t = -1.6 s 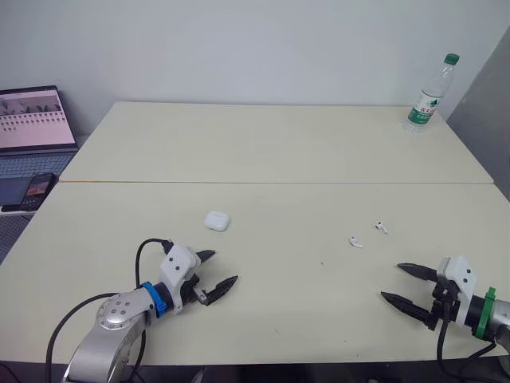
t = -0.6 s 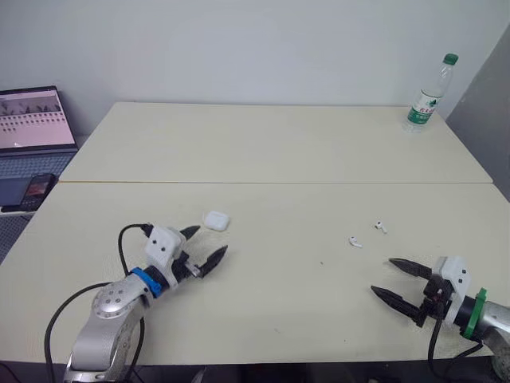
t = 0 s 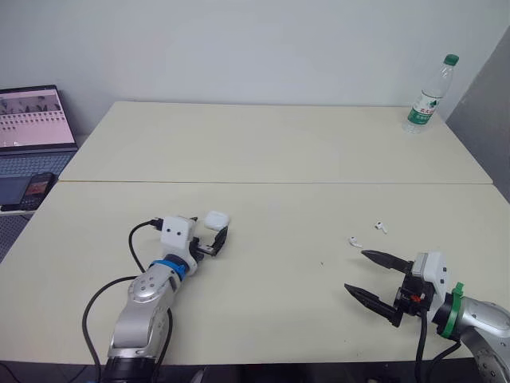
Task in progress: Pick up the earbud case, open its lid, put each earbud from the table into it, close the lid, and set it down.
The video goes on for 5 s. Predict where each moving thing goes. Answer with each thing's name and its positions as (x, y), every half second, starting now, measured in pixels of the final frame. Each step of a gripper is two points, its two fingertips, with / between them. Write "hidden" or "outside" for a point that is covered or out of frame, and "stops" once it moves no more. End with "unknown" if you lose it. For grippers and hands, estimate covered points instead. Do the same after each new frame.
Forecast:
white earbud case: (217, 221) (238, 203) (259, 184) (272, 179) (281, 183) (289, 186) (290, 199) (289, 215) (288, 231) stops
left gripper: (198, 217)/(228, 226) (223, 199)/(249, 210) (247, 182)/(271, 193) (262, 176)/(285, 191) (271, 178)/(293, 197) (279, 180)/(302, 204) (280, 193)/(298, 216) (279, 208)/(290, 231) (279, 223)/(283, 245) (279, 227)/(284, 246) (283, 233)/(287, 242)
right gripper: (344, 284)/(361, 251) (331, 253)/(349, 231) (317, 223)/(336, 211) (307, 207)/(324, 200) (299, 200)/(311, 194) (292, 194)/(298, 189) (291, 206)/(297, 200) (292, 224)/(298, 216) (293, 242)/(299, 231) stops

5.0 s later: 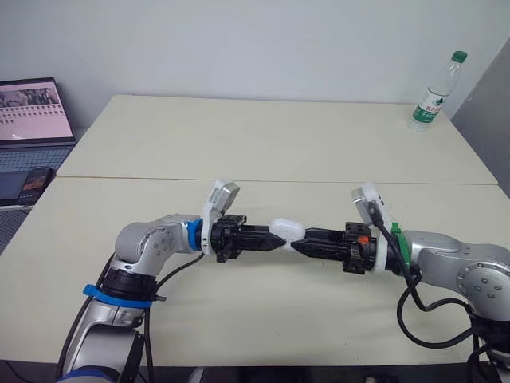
white earbud case: (287, 234) (288, 230) (289, 226) (287, 224) (281, 222) (276, 221) (275, 223) (275, 225) (277, 227) (278, 230) (277, 233)
white earbud: hidden hidden hidden (355, 243) hidden hidden hidden hidden (402, 284) (401, 283) hidden
left gripper: (283, 233)/(287, 242) (284, 231)/(288, 240) (286, 229)/(290, 237) (284, 227)/(289, 236) (278, 225)/(283, 235) (273, 224)/(278, 234) (272, 225)/(277, 235) (273, 227)/(278, 237) (275, 229)/(280, 239) (276, 231)/(280, 242) (274, 234)/(279, 244)
right gripper: (290, 244)/(296, 232) (291, 232)/(303, 215) (292, 220)/(309, 198) (301, 219)/(323, 196) (323, 237)/(347, 217) (345, 252)/(367, 237) (362, 258)/(372, 250) (382, 272)/(384, 266) (402, 289)/(398, 279) (406, 290)/(399, 276) (408, 289)/(400, 274)

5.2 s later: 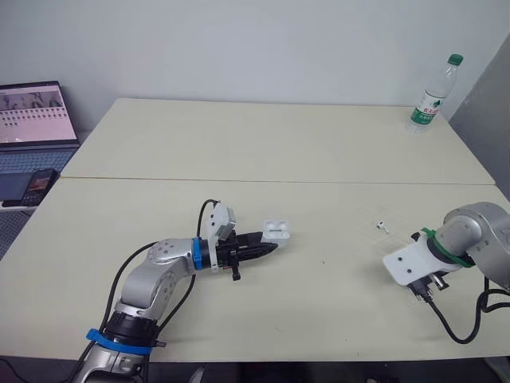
white earbud case: (276, 234) (278, 232) (281, 229) (280, 229) (278, 228) (281, 214) (289, 189) (295, 174) (299, 173) (300, 172) (286, 176)
white earbud: hidden hidden hidden hidden hidden (337, 242) (313, 194) (297, 168) (296, 171) hidden hidden
left gripper: (273, 235)/(278, 245) (276, 233)/(281, 243) (278, 231)/(284, 241) (278, 231)/(283, 241) (275, 229)/(280, 240) (279, 216)/(285, 225) (288, 193)/(296, 201) (295, 177)/(303, 185) (297, 176)/(305, 184) (298, 176)/(306, 184) (284, 179)/(292, 187)
right gripper: (409, 289)/(400, 274) (408, 289)/(400, 276) (407, 288)/(401, 277) (405, 288)/(399, 278) (380, 279)/(376, 270) (336, 247)/(336, 238) (311, 195)/(316, 190) (294, 168)/(303, 164) (293, 171)/(301, 167) (289, 172)/(309, 165) (339, 203)/(362, 192)

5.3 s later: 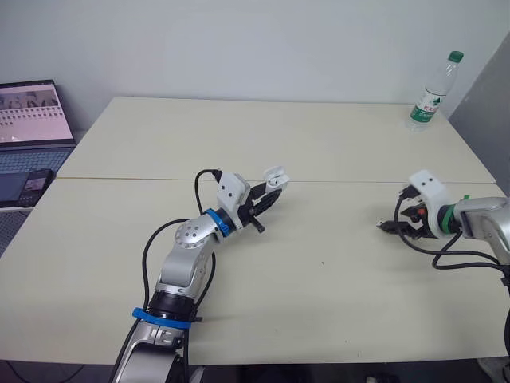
white earbud case: (277, 180) (277, 176) (277, 176) (277, 178) (278, 181) (279, 183) (279, 183) (278, 184) (280, 178) (288, 168) (299, 160)
white earbud: (273, 182) (273, 178) (273, 179) (273, 181) (274, 183) (275, 184) (275, 185) (274, 186) (277, 179) (284, 170) (294, 161)
white earbud: (382, 227) hidden hidden (400, 279) (401, 280) (401, 280) (400, 279) (396, 276) (357, 213) (324, 162) (309, 145)
left gripper: (274, 181)/(282, 189) (275, 178)/(283, 186) (275, 179)/(284, 187) (276, 181)/(284, 189) (276, 183)/(284, 191) (277, 184)/(284, 193) (276, 185)/(284, 193) (276, 186)/(284, 195) (279, 180)/(287, 188) (287, 171)/(295, 178) (298, 163)/(307, 170)
right gripper: (378, 227)/(400, 212) (373, 230)/(382, 224) (381, 245)/(384, 239) (400, 286)/(396, 274) (402, 294)/(397, 268) (403, 297)/(397, 266) (401, 283)/(398, 275) (397, 279)/(395, 273) (354, 217)/(356, 211) (318, 167)/(324, 161) (301, 148)/(309, 144)

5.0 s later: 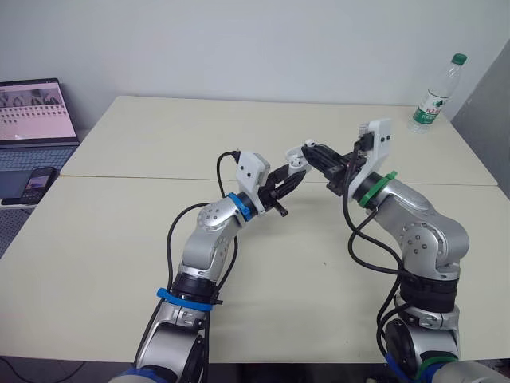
white earbud case: (299, 160) (299, 160) (300, 161) (300, 162) (300, 164) (304, 172) (306, 172) (306, 172) (306, 172) (307, 172) (309, 187)
white earbud: (294, 161) (294, 160) (295, 162) (296, 163) (295, 165) (298, 171) (299, 170) (300, 170) (300, 172) (300, 174) (302, 186)
white earbud: (309, 145) (315, 147) (311, 151) (308, 154) (306, 158) (310, 167) (312, 167) (312, 168) (312, 168) (312, 170) (316, 184)
left gripper: (298, 163)/(307, 170) (298, 162)/(307, 170) (299, 164)/(307, 172) (299, 165)/(308, 172) (300, 167)/(308, 174) (303, 175)/(310, 184) (303, 176)/(311, 185) (304, 176)/(311, 185) (304, 176)/(312, 185) (305, 176)/(313, 184) (306, 191)/(313, 199)
right gripper: (301, 148)/(309, 144) (307, 150)/(315, 146) (304, 154)/(312, 150) (303, 156)/(318, 149) (312, 152)/(332, 144) (330, 152)/(335, 148) (296, 174)/(299, 171) (292, 179)/(296, 176) (298, 180)/(301, 176) (304, 176)/(308, 172) (335, 162)/(338, 159)

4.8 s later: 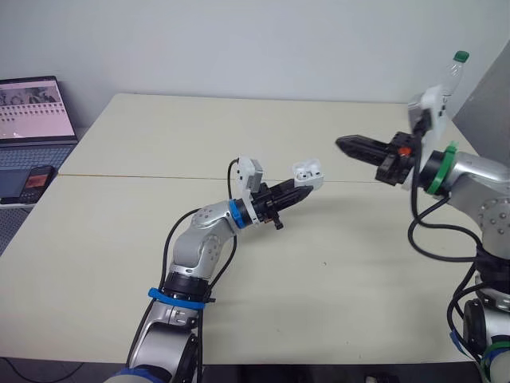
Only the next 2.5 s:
white earbud case: (308, 175) (310, 205) (315, 221) (310, 223) (305, 225) (300, 227)
white earbud: (302, 176) (302, 201) hidden hidden hidden hidden
white earbud: (315, 172) (318, 201) hidden hidden hidden hidden
left gripper: (306, 179)/(313, 187) (306, 209)/(312, 219) (310, 219)/(316, 231) (301, 222)/(311, 234) (292, 225)/(305, 238) (283, 228)/(300, 242)
right gripper: (335, 142)/(339, 139) (335, 192)/(337, 189) (323, 203)/(326, 200) (336, 212)/(339, 209) (349, 221)/(352, 218) (362, 230)/(365, 227)

